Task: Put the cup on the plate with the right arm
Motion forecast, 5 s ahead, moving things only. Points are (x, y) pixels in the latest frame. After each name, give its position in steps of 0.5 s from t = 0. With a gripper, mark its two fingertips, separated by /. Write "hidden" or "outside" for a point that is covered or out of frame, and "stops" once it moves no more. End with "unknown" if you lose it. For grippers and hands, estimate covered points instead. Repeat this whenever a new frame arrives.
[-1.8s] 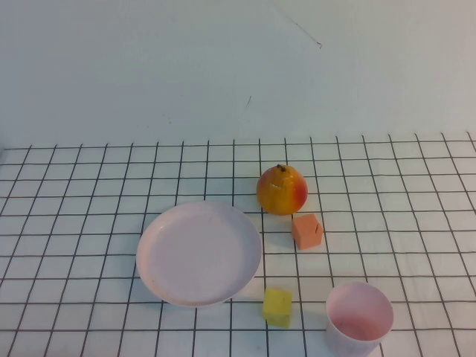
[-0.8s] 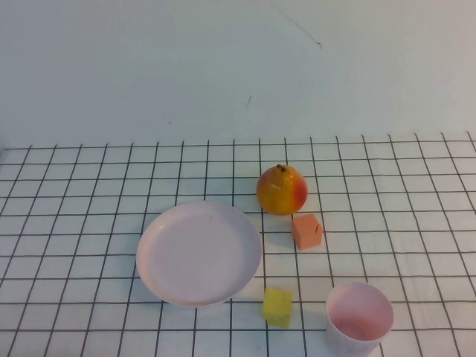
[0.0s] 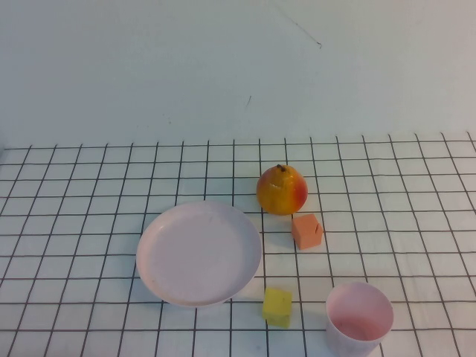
pink cup: (358, 321) (358, 321) (358, 321) (358, 321) (358, 321) (358, 321) (351, 312) (291, 268) (214, 223) (207, 225) (203, 227)
robot's right gripper: outside outside outside outside (440, 246)/(440, 245) (369, 263)/(375, 251) (360, 305)/(370, 287) (304, 237)/(305, 236) (218, 211)/(218, 210) (215, 214)/(219, 207) (206, 168)/(215, 153)

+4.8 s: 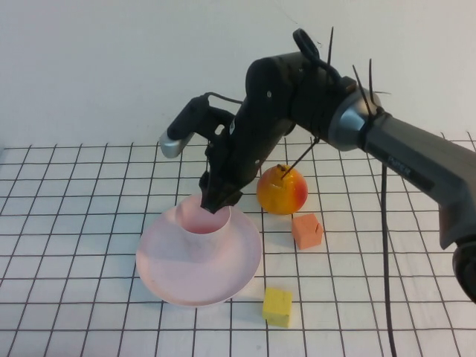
robot's right gripper: (210, 206)/(220, 189) (246, 52)/(247, 50) outside (474, 69)/(474, 69) (475, 70)/(475, 70) outside outside outside outside stops

